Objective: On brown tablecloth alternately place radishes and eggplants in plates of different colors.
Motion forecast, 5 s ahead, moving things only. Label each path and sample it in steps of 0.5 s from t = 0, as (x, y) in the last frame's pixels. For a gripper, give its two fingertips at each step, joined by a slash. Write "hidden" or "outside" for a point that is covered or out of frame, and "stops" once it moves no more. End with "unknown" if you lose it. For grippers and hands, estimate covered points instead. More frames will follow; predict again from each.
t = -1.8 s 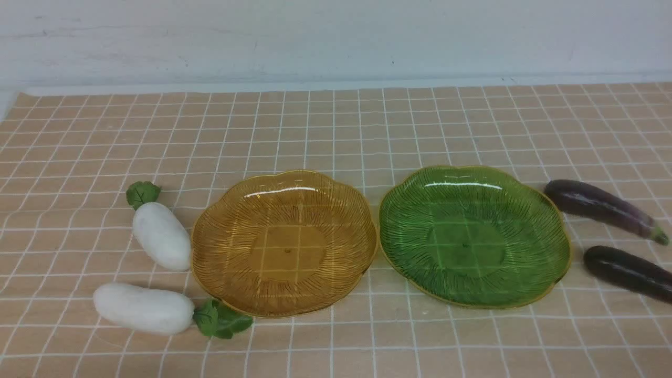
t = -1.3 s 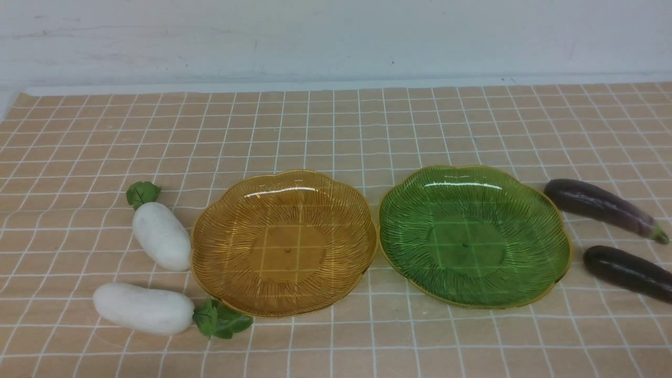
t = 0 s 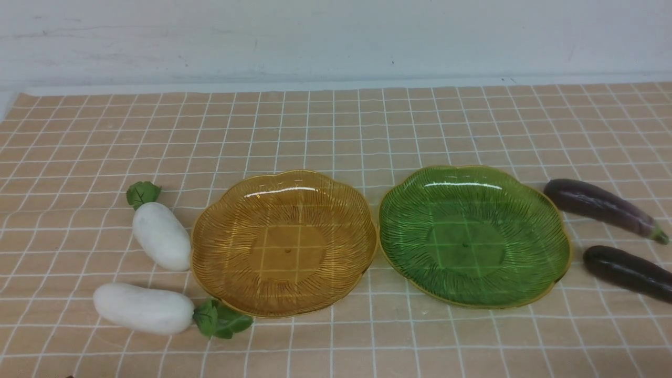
dark purple eggplant: (640, 276) (640, 276) (640, 276) (640, 276) (644, 265) (625, 218) (482, 219) (466, 238) (465, 239) (463, 239) (459, 236)
purple eggplant with green stem: (605, 208) (605, 208) (605, 208) (605, 208) (605, 208) (605, 208) (605, 208) (605, 208) (598, 175) (591, 143) (555, 175)
robot's left gripper: outside (82, 363)/(82, 363) outside outside outside outside outside outside outside stops
robot's right gripper: outside outside outside (616, 288)/(662, 260) (641, 282)/(667, 264) (460, 217)/(487, 211) (509, 194)/(541, 185) (617, 198)/(631, 192) (589, 233)/(635, 212) (603, 182)/(627, 176) (504, 244)/(529, 239)

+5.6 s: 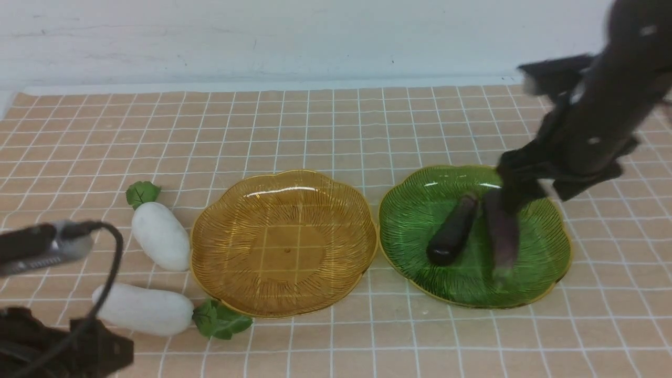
purple eggplant with green stem: (502, 232) (522, 244) stops
white radish with green leaves: (165, 312) (165, 312) (167, 311) (147, 320) (228, 272) (281, 253) (271, 252) (268, 252) (270, 251) (272, 251) (275, 252)
white radish with green leaves: (159, 229) (159, 229) (159, 229) (159, 229) (159, 229) (159, 229) (159, 229) (169, 211) (183, 189) (207, 201) (234, 221)
robot's left gripper: (63, 359)/(111, 345) (100, 315)/(153, 292) (118, 314)/(165, 280) (130, 294)/(161, 277) (238, 236)/(270, 224) (218, 198)/(269, 185) (119, 219)/(123, 218) (133, 236)/(182, 218) (149, 193)/(180, 185) (202, 213)/(245, 215) (237, 190)/(239, 190)
robot's right gripper: (563, 207)/(589, 199) (630, 231)/(630, 231) (629, 231)/(629, 231) (629, 231)/(629, 231) (613, 232)/(613, 232) (614, 231)/(614, 231) (607, 216)/(607, 216) (606, 212)/(606, 212) (606, 211)/(606, 211) (641, 229)/(641, 229) outside

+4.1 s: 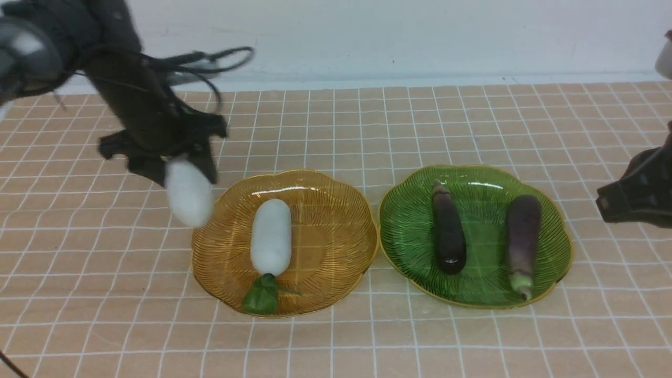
white radish with green leaves: (186, 185) (212, 205) (239, 225) stops
robot's left gripper: (176, 186)/(207, 180) (202, 206)/(248, 208) (238, 189)/(238, 189) (238, 189)/(238, 189) (242, 173)/(242, 173) (164, 79)/(164, 79) (17, 276)/(17, 276) outside outside outside outside
robot's right gripper: (606, 212)/(606, 212) outside outside outside outside outside stops

